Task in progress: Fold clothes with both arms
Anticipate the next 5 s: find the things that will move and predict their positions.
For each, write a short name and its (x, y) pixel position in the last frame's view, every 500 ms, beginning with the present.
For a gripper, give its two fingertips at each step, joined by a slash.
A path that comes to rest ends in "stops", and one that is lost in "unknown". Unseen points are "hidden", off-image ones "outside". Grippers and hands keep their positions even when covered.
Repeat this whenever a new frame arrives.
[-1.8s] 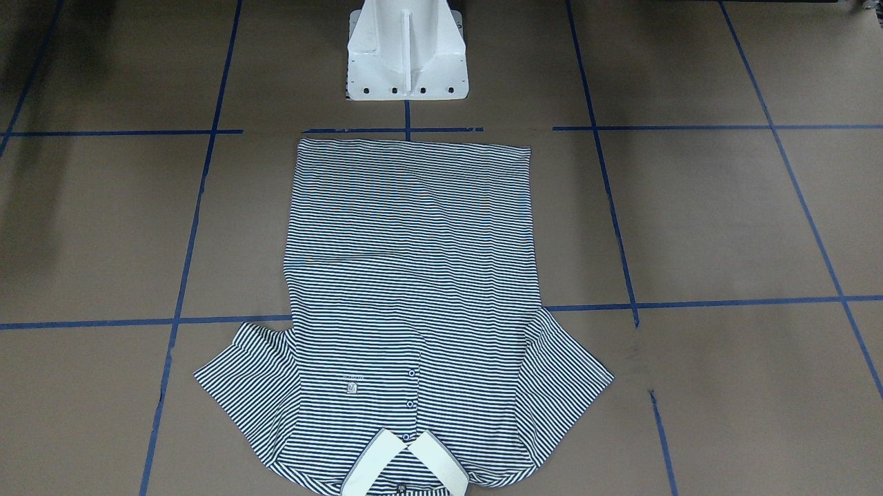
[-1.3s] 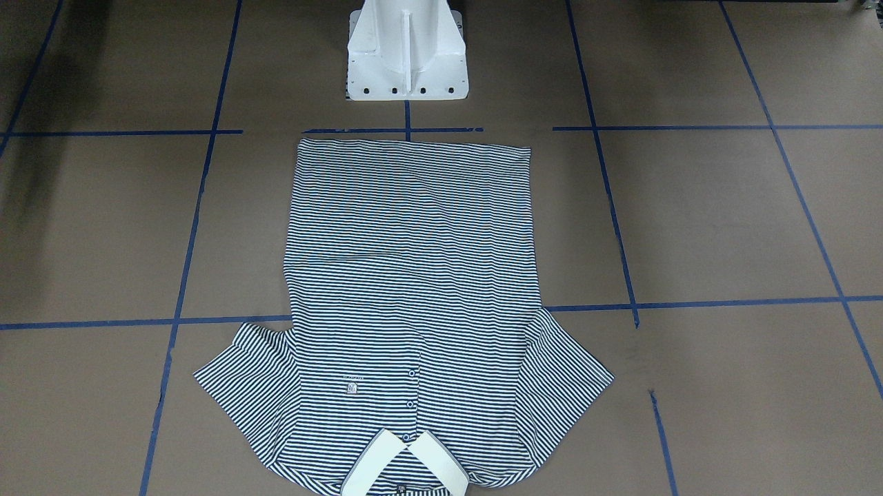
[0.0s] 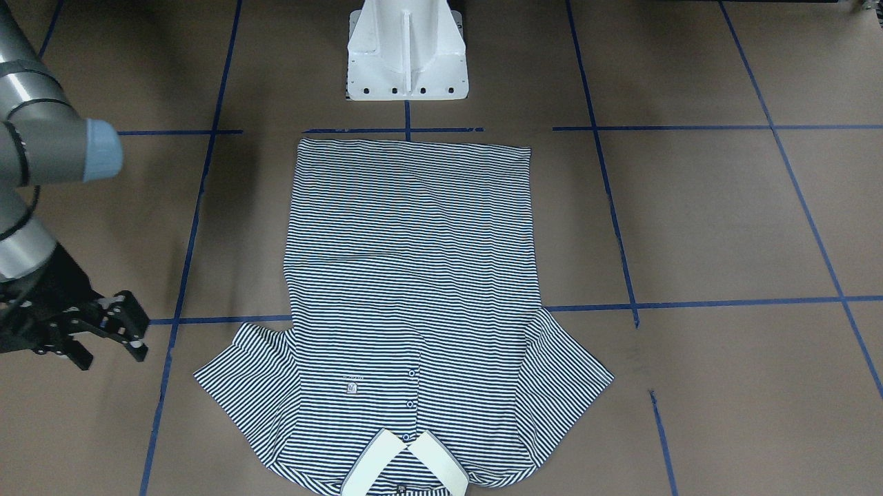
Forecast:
robot's left gripper: outside outside outside outside outside outside outside outside outside outside outside/(826, 244)
robot's right gripper: (132, 358)/(76, 368) (217, 379)/(178, 384) (224, 380)/(191, 384) (216, 383)/(185, 385) (214, 384)/(186, 386) (206, 383)/(205, 383) (236, 378)/(235, 378) (320, 380)/(319, 380) (367, 380)/(364, 379) (393, 376)/(342, 374) (247, 372)/(177, 388)

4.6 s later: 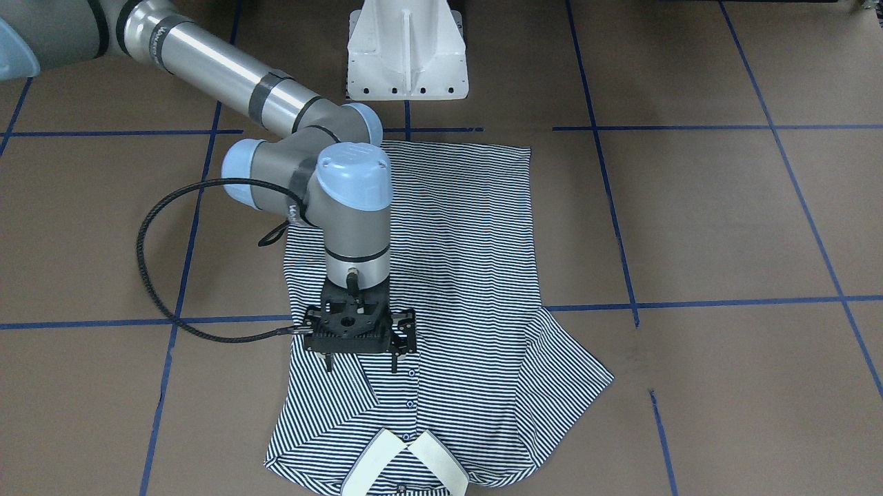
robot's left gripper: outside (858, 284)/(799, 262) (718, 348)/(686, 345) (632, 367)/(605, 368) (617, 374)/(591, 375) (617, 375)/(594, 376) (601, 376)/(600, 376) (570, 379)/(569, 379) (492, 366)/(491, 366) (482, 353)/(455, 354) (499, 325)/(446, 320)
robot's right gripper: (376, 373)/(312, 375) (176, 370)/(103, 391) (2, 351)/outside outside outside outside outside outside outside outside (64, 316)/outside

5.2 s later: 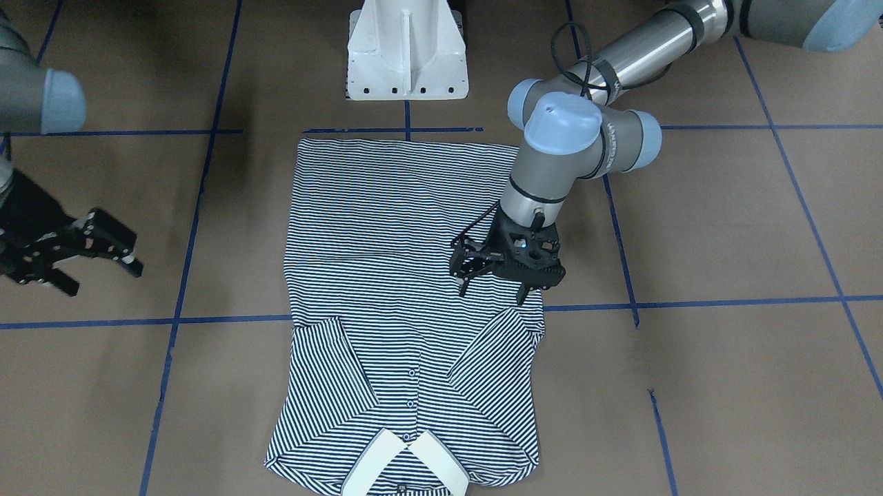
robot's left gripper: (516, 303)/(463, 295) (545, 224)/(496, 212) (544, 166)/(507, 160) (536, 159)/(512, 158) (533, 156)/(511, 155) (527, 155)/(514, 154) (522, 154)/(517, 154) (517, 152)/(517, 152) stops
robot's right gripper: (134, 277)/(73, 296) (252, 182)/(204, 190) (293, 144)/(255, 148) (303, 138)/(265, 142) (303, 138)/(266, 142) (305, 137)/(268, 141) (306, 136)/(270, 140) (316, 135)/(284, 136) (319, 150)/(298, 148) (314, 162)/(294, 160) (312, 161)/(299, 160)

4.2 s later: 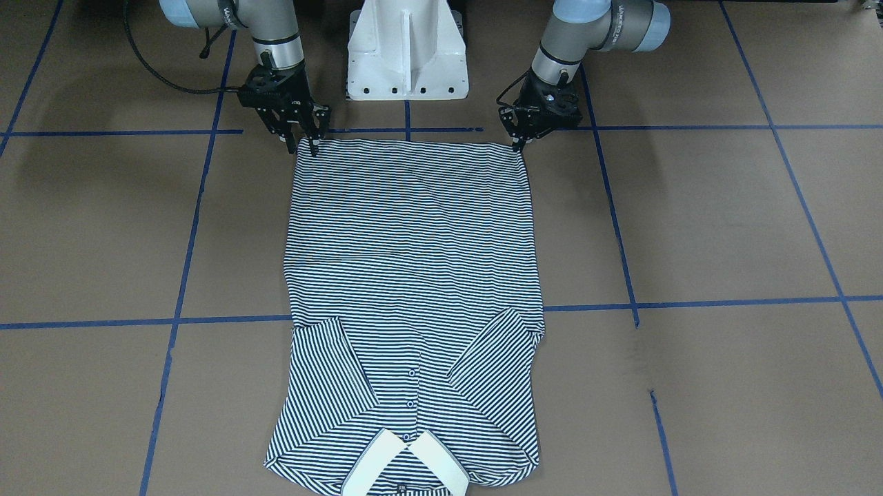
striped polo shirt: (410, 317) (410, 317) (410, 317) (410, 317) (410, 317) (408, 284) (407, 246) (410, 258) (414, 269) (417, 281) (416, 282)
robot's left gripper: (516, 151)/(515, 151) (515, 151)/(514, 151) (514, 150)/(513, 150) (514, 150)/(513, 150) (513, 150)/(512, 150) (507, 138)/(506, 138) (514, 44)/(513, 44) (525, 28)/(524, 28) (540, 132)/(539, 132) (565, 224)/(564, 224) (568, 301)/(568, 301)
robot's right gripper: (317, 158)/(296, 156) (313, 162)/(296, 160) (313, 160)/(299, 159) (315, 157)/(299, 155) (308, 156)/(304, 156) (300, 140)/(300, 140) (270, 70)/(270, 70) (256, 50)/(256, 50) (274, 144)/(274, 144) (282, 247)/(282, 247) (286, 308)/(286, 308)

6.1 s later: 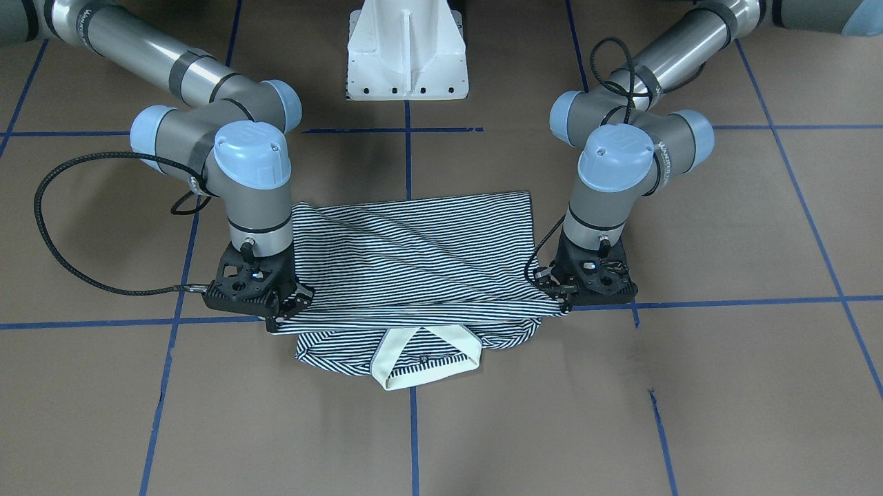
striped polo shirt: (415, 284) (414, 284) (413, 284) (413, 284) (413, 284) (413, 284) (413, 284) (413, 284) (416, 285) (441, 294) (464, 307)
robot's left gripper: (565, 308)/(564, 308) (564, 308)/(563, 308) (560, 305)/(557, 305) (573, 295)/(542, 294) (587, 241)/(537, 235) (541, 205)/(512, 204) (536, 209)/(513, 209) (524, 207)/(517, 206) (520, 203)/(519, 203) (565, 242)/(564, 242) (620, 322)/(619, 322)
robot's right gripper: (274, 333)/(274, 333) (267, 350)/(267, 350) (264, 353)/(264, 353) (285, 354)/(247, 352) (273, 339)/(212, 345) (270, 334)/(208, 340) stops

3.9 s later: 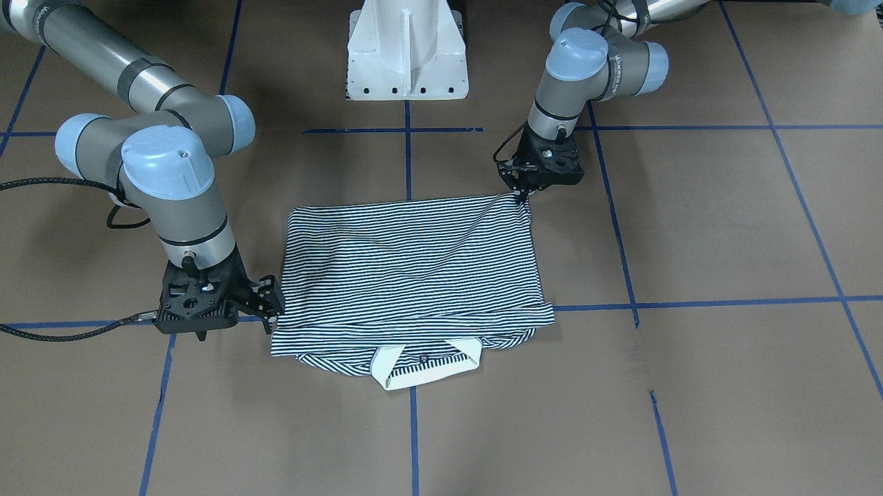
striped polo shirt: (413, 284) (438, 293) (462, 305) (482, 323) (503, 342) (508, 346) (508, 346) (508, 346) (508, 346) (508, 346) (475, 329)
robot's left gripper: (519, 203)/(518, 203) (556, 235)/(555, 235) (616, 310)/(616, 310) (648, 395)/(647, 395) (671, 396)/(645, 393) (682, 388)/(627, 379) (680, 386)/(625, 378) (678, 386)/(623, 377) stops
robot's right gripper: (268, 334)/(206, 341) (267, 335)/(205, 341) (266, 335)/(205, 341) (267, 336)/(206, 341) (296, 337)/(237, 338) (382, 358)/(340, 349) (412, 352)/(384, 344) (405, 359)/(379, 351) (410, 365)/(388, 359) (394, 362)/(392, 361) (357, 325)/(355, 325)

